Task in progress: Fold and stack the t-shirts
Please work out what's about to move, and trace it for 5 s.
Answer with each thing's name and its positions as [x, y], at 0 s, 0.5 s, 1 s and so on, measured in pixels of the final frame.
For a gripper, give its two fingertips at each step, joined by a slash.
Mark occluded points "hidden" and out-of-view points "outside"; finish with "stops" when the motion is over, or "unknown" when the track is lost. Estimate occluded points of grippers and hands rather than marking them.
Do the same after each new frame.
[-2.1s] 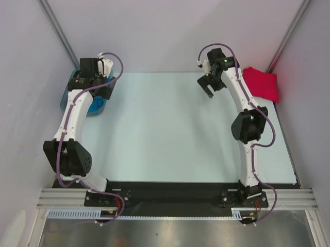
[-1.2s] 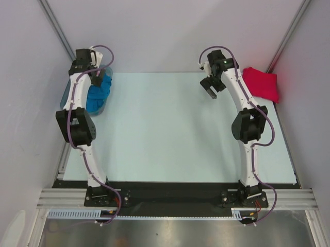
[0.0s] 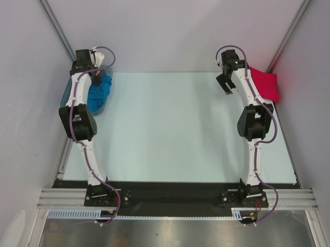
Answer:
blue t-shirt: [95, 94] [95, 94] [95, 94] [95, 94] [95, 94] [95, 94] [95, 94] [95, 94] [95, 93] [102, 87] [128, 84]
robot's left gripper: [79, 75]/[94, 82] [85, 82]/[85, 82] [82, 53]/[99, 63] [76, 94]/[91, 101] [83, 95]/[83, 95] [91, 80]/[98, 83] [84, 83]/[94, 88] [85, 83]/[90, 86] [87, 86]/[87, 86] [104, 70]/[104, 70] [142, 55]/[142, 55]
robot's right gripper: [232, 93]/[247, 83] [229, 99]/[242, 88] [225, 98]/[238, 87] [225, 100]/[237, 88] [227, 100]/[238, 87] [223, 101]/[233, 88] [224, 101]/[234, 88] [222, 101]/[231, 88] [220, 101]/[229, 87] [219, 102]/[228, 88] [230, 101]/[242, 90]

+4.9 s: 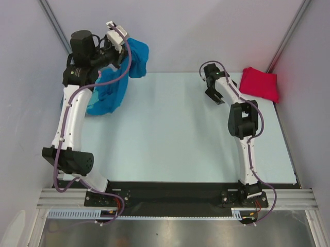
blue t-shirt: [117, 76] [162, 107] [164, 102] [169, 110] [173, 115] [176, 118] [176, 118] [176, 118] [176, 118] [175, 114] [176, 109]
robot's left gripper: [132, 51]/[132, 51] [153, 56]/[153, 56] [159, 52]/[159, 52] [186, 71]/[186, 71] [181, 69]/[190, 82] [144, 93]/[153, 106] [147, 98]/[156, 110] [151, 112]/[157, 120] [153, 116]/[153, 116] [152, 110]/[152, 110] [149, 80]/[149, 80]
robot's right gripper: [225, 102]/[236, 90] [239, 98]/[253, 89] [228, 101]/[241, 91] [229, 93]/[242, 83] [222, 96]/[237, 88] [207, 109]/[218, 103] [202, 114]/[213, 107] [203, 114]/[214, 108] [207, 118]/[210, 116] [212, 109]/[212, 109] [217, 93]/[217, 93]

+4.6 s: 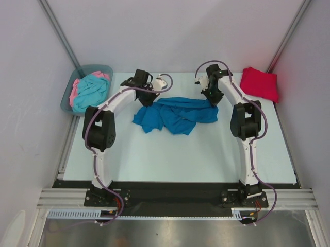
blue t-shirt: [175, 113] [177, 108] [178, 104] stops
robot's left gripper: [151, 105]/[151, 105] [148, 78]/[148, 78] [143, 104]/[143, 104] [143, 92]/[143, 92] [136, 92]/[143, 105] [141, 106]/[146, 117] [144, 116]/[149, 125] [144, 115]/[148, 122] [145, 114]/[148, 120] [147, 118]/[147, 118] [138, 101]/[138, 101]
robot's right gripper: [214, 107]/[214, 107] [218, 89]/[218, 89] [216, 87]/[216, 87] [216, 89]/[216, 89] stops

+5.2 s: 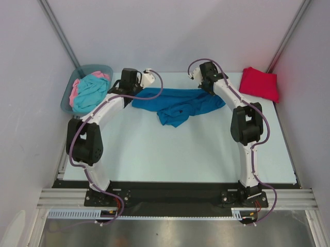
blue t-shirt: [177, 103] [174, 104] [171, 104] [170, 105] [170, 105] [170, 105] [170, 105] [170, 105] [170, 105] [170, 105] [174, 100]
robot's left gripper: [130, 88]/[130, 88] [122, 86]/[122, 86] [120, 79]/[120, 79] [119, 79]/[119, 79] [119, 79]/[119, 79] [119, 79]/[119, 79] [119, 78]/[119, 78] [120, 79]/[120, 79] [121, 79]/[121, 79] [122, 80]/[122, 80] [118, 80]/[118, 80]
robot's right gripper: [216, 91]/[216, 91] [203, 103]/[203, 103] [199, 119]/[204, 110] [210, 107]/[217, 101] [211, 110]/[216, 107] [210, 113]/[215, 111] [208, 115]/[212, 114] [209, 111]/[211, 111] [210, 111]/[211, 111] [208, 102]/[208, 102] [226, 93]/[226, 93]

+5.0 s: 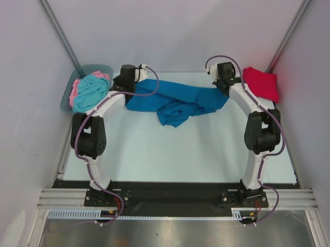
blue t-shirt: [175, 99] [176, 79] [176, 69] [169, 93] [169, 104] [170, 108] [173, 107] [169, 101] stops
robot's left gripper: [116, 79]/[116, 79] [104, 48]/[104, 48] [99, 26]/[99, 26] [102, 56]/[102, 56] [111, 89]/[111, 89] [107, 75]/[107, 75] [119, 87]/[119, 87] [118, 69]/[118, 69] [120, 60]/[122, 71] [111, 63]/[115, 75] [126, 99]/[128, 109]
robot's right gripper: [230, 89]/[230, 89] [246, 52]/[246, 52] [257, 29]/[257, 29] [237, 58]/[237, 58] [228, 89]/[228, 89] [223, 88]/[223, 88] [231, 83]/[231, 83] [223, 64]/[223, 64] [211, 76]/[218, 64] [218, 90]/[227, 74] [206, 126]/[208, 111]

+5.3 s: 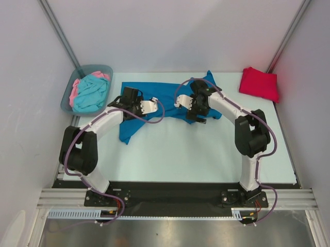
robot's left gripper: [131, 104]/[133, 114] [135, 112]/[138, 121] [133, 127]/[136, 135] [132, 133]/[133, 135] [131, 131]/[131, 131] [129, 120]/[129, 120] [127, 101]/[127, 101] [121, 90]/[121, 90] [118, 93]/[118, 93] [110, 86]/[110, 86] [118, 82]/[118, 82]
robot's right gripper: [200, 122]/[203, 108] [197, 123]/[199, 109] [200, 119]/[203, 106] [204, 115]/[208, 103] [208, 111]/[209, 109] [209, 106]/[209, 106] [211, 98]/[211, 98] [214, 96]/[215, 96] [208, 112]/[208, 111] [205, 125]/[205, 124] [206, 117]/[207, 117]

